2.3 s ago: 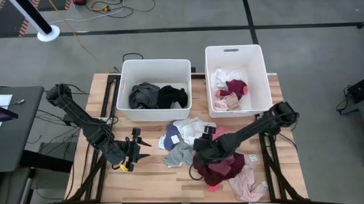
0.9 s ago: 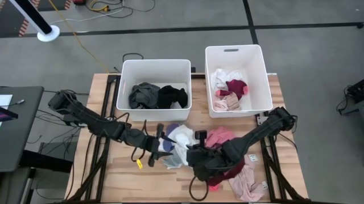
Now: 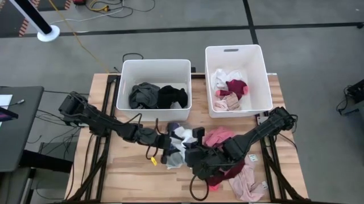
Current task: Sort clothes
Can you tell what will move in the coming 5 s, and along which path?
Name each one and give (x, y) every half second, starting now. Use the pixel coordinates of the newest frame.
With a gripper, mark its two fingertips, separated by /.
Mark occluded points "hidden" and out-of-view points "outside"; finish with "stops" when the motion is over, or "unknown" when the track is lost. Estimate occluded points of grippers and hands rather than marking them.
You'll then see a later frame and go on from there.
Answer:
white garment: (183, 142) (184, 143) (191, 148) (201, 130) (209, 104) (218, 95) (215, 94) (209, 92) (199, 90) (196, 91) (196, 92)
robot's left gripper: (186, 141)/(184, 150) (186, 145)/(186, 145) (191, 145)/(191, 145) (199, 125)/(199, 125) (204, 95)/(204, 95) (216, 84)/(216, 85) (222, 87)/(222, 88) (208, 80)/(208, 80) (199, 82)/(198, 83) stops
robot's right gripper: (183, 145)/(183, 145) (188, 149)/(188, 148) (199, 162)/(200, 156) (209, 172)/(209, 162) (207, 175)/(208, 166) (203, 176)/(205, 167) (203, 165)/(206, 156) (208, 145)/(213, 137) (216, 117)/(223, 110) (236, 90)/(246, 80) (236, 93)/(242, 80)

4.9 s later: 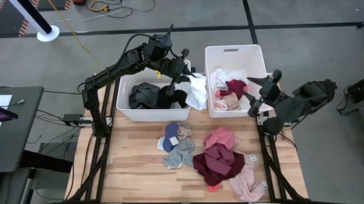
white garment: (196, 91) (196, 93) (195, 96) (193, 97) (197, 92) (209, 82) (222, 80) (234, 78) (233, 82) (232, 85) (230, 85)
robot's left gripper: (198, 81)/(197, 82) (197, 84)/(197, 84) (197, 85)/(197, 86) (198, 89)/(198, 89) (198, 86)/(197, 88) (195, 73)/(193, 83) (185, 99)/(181, 108) (183, 122)/(178, 131) (182, 138)/(177, 146) (176, 147)/(172, 155) (171, 140)/(170, 148)
robot's right gripper: (239, 90)/(247, 78) (224, 93)/(227, 79) (205, 92)/(206, 80) (190, 95)/(190, 82) (192, 86)/(192, 86) (215, 68)/(215, 68) (233, 66)/(233, 65) (240, 73)/(240, 72) (239, 79)/(240, 79) (238, 81)/(242, 78) (235, 83)/(243, 76)

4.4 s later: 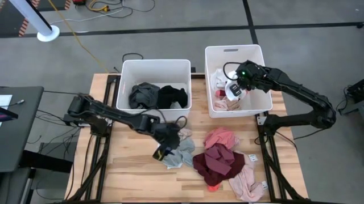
blue socks: (171, 137) (171, 137) (171, 136) (172, 135) (173, 135) (174, 135) (176, 133) (178, 131) (180, 124) (180, 126) (177, 129)
robot's left gripper: (178, 147)/(174, 155) (171, 142)/(169, 150) (171, 142)/(170, 151) (173, 138)/(173, 145) (173, 142)/(173, 142) (176, 142)/(176, 142) (172, 139)/(172, 139) (173, 130)/(173, 130) (176, 120)/(176, 120) (177, 124)/(177, 124) (175, 128)/(175, 129)
robot's right gripper: (238, 80)/(241, 78) (236, 82)/(244, 76) (231, 85)/(239, 79) (226, 90)/(233, 83) (218, 98)/(224, 89) (212, 112)/(216, 101) (208, 128)/(209, 116) (202, 135)/(202, 122) (189, 131)/(190, 119) (177, 131)/(177, 121) (178, 127)/(178, 127)

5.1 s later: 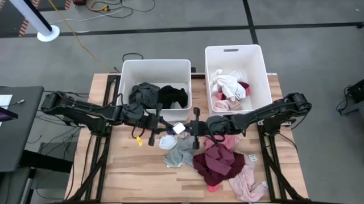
blue socks: (177, 130) (185, 119) (193, 109) (208, 92) (225, 74) (235, 70) (239, 71) (237, 73) (234, 76) (230, 78) (227, 79)
robot's left gripper: (175, 128)/(175, 130) (169, 126)/(167, 135) (163, 136)/(161, 144) (163, 141)/(160, 149) (162, 142)/(160, 149) (162, 142)/(159, 149) (162, 142)/(160, 149) (162, 142)/(160, 149) (160, 144)/(158, 152) (158, 147)/(156, 155) (162, 144)/(160, 151)
robot's right gripper: (178, 127)/(178, 127) (178, 125)/(178, 125) (191, 108)/(191, 108) (212, 87)/(212, 87) (228, 70)/(228, 70) (239, 66)/(239, 66) (243, 66)/(243, 66) (241, 67)/(241, 67) (240, 70)/(240, 69) (236, 73)/(243, 69) (233, 71)/(240, 65)

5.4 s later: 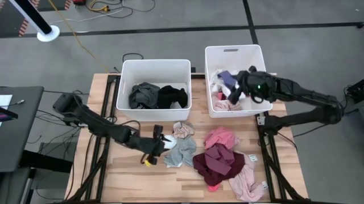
small beige garment: (183, 130) (183, 130) (183, 130) (183, 130) (183, 131) (183, 134) (183, 136) (181, 137) (179, 139) (177, 139) (182, 126)
robot's left gripper: (171, 142)/(170, 149) (173, 134)/(173, 140) (176, 137)/(176, 144) (179, 132)/(179, 137) (178, 134)/(178, 137) (179, 136)/(179, 136) (179, 136)/(179, 136) (174, 136)/(174, 136) (174, 139)/(174, 139) (171, 143)/(171, 143) (170, 138)/(169, 145)
robot's right gripper: (224, 84)/(230, 76) (212, 106)/(215, 96) (208, 132)/(208, 121) (201, 150)/(200, 139) (195, 156)/(194, 145) (193, 157)/(192, 146) (188, 156)/(188, 145) (179, 144)/(180, 134) (177, 139)/(178, 130) (177, 134)/(177, 133) (179, 121)/(179, 121)

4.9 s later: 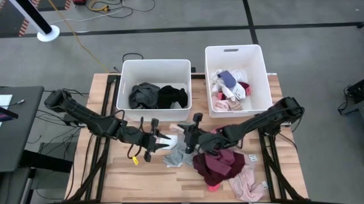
small beige garment: (178, 130) (197, 109) (215, 88) (225, 84) (224, 87) (221, 90) stops
robot's left gripper: (171, 139)/(170, 145) (164, 139)/(161, 147) (160, 138)/(158, 146) (160, 138)/(158, 146) (160, 138)/(158, 146) (160, 138)/(158, 146) (160, 138)/(158, 146) (160, 138)/(158, 146) (161, 138)/(159, 146) (160, 138)/(158, 146) (156, 144)/(154, 152)
robot's right gripper: (178, 125)/(178, 125) (194, 98)/(194, 98) (216, 80)/(216, 79) (233, 72)/(233, 72) (236, 72)/(236, 72) (232, 75)/(235, 74) (229, 78)/(235, 72) (221, 88)/(225, 81) (211, 123)/(212, 114) (197, 144)/(197, 134) (187, 158)/(185, 149)

